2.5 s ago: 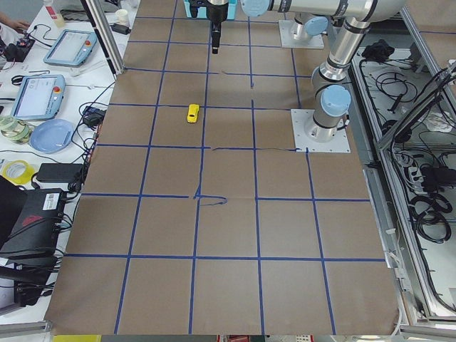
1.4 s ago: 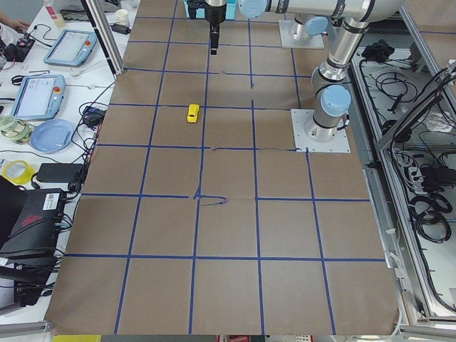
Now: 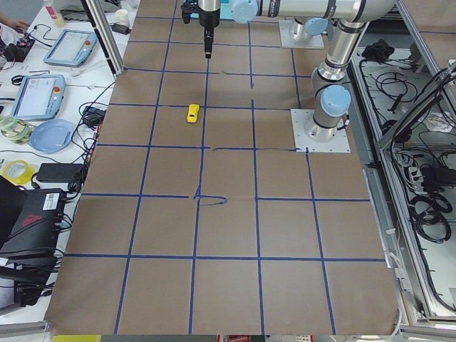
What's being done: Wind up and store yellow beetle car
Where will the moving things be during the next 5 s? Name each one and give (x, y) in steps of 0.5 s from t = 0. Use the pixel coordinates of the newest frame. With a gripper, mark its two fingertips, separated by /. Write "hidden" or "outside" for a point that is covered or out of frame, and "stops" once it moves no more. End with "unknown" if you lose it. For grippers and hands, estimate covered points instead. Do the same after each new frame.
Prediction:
robot's left gripper: (208, 58)/(209, 44) (204, 62)/(208, 48) (195, 73)/(205, 61) (186, 88)/(201, 80) (183, 99)/(201, 95) (180, 107)/(198, 106) (183, 109)/(200, 109) (185, 110)/(200, 110) (185, 110)/(201, 110) stops

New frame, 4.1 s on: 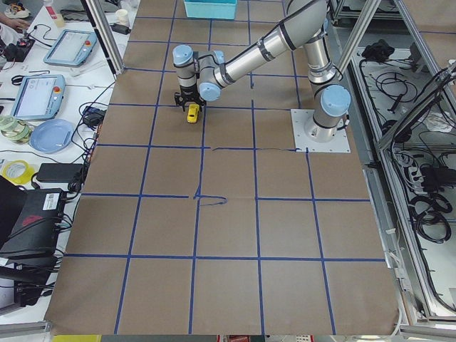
yellow beetle toy car: (193, 113) (193, 113) (193, 113) (192, 116) (192, 124) (192, 129) (192, 135) (194, 123) (197, 100) hidden hidden
robot's left gripper: (185, 110)/(201, 110) (186, 112)/(200, 111) (187, 113)/(198, 113) (189, 115)/(197, 115) (188, 125)/(197, 125) (187, 136)/(196, 136) (189, 141)/(198, 141) (185, 138)/(202, 138) (183, 130)/(200, 130) (186, 107)/(202, 104) (191, 90)/(206, 84)

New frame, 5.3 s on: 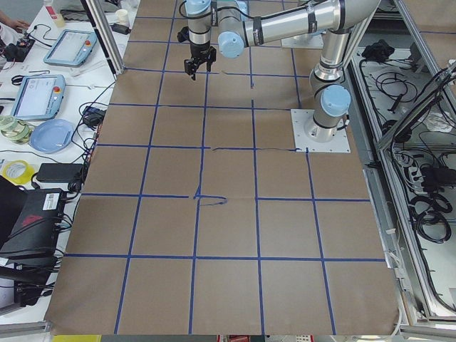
robot's left gripper: (194, 79)/(208, 72) (202, 67)/(211, 55) (214, 56)/(218, 43) (220, 51)/(222, 38) (220, 48)/(222, 36) stops
robot's right gripper: outside outside outside outside outside outside (212, 5)/outside (206, 16)/(192, 11) (206, 25)/(193, 23) (208, 25)/(197, 24) (206, 24)/(200, 23)

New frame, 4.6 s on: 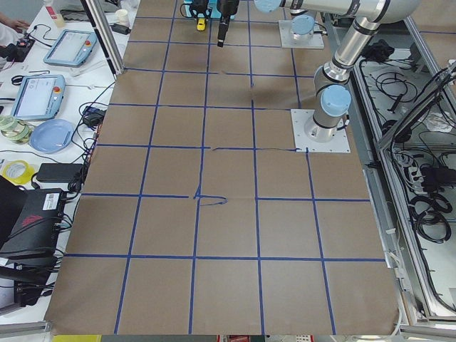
robot's right gripper: (207, 25)/(199, 24) (206, 21)/(199, 21) (201, 3)/(194, 2) outside outside (218, 2)/(212, 2) (219, 5)/(212, 5) (221, 1)/(209, 1) outside outside outside

